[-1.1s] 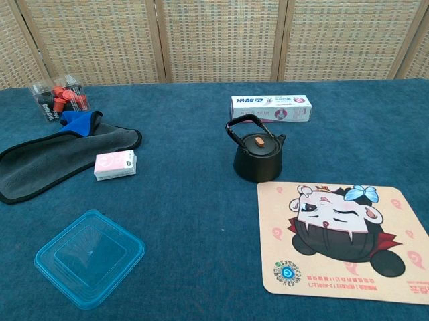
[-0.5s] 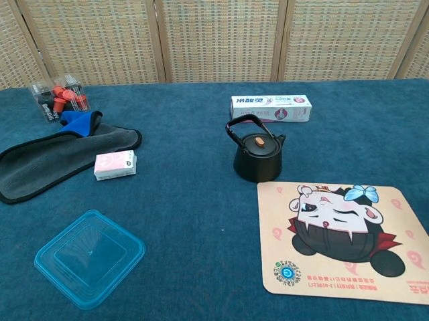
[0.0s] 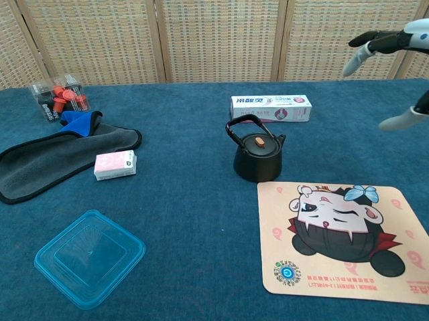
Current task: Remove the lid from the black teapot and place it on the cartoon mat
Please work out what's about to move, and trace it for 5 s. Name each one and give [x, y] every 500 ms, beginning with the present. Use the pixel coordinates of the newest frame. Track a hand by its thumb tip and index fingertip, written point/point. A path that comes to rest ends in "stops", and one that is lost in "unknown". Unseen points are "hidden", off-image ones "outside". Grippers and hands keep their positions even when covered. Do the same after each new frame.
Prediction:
black teapot lid with wooden knob: [260, 144] [260, 144] [260, 144] [260, 144] [260, 144] [260, 144] [261, 144] [262, 144] [263, 140] [271, 131] [310, 144]
five-fingered robot hand: [381, 126]/[345, 74] [302, 136]/[288, 107] [258, 142]/[255, 118] [254, 144]/[254, 128] [252, 145]/[255, 132] [254, 146]/[257, 136] [259, 147]/[259, 138] [264, 146]/[260, 139] [265, 141]/[261, 134] [272, 129]/[268, 123] [313, 142]/[306, 136]

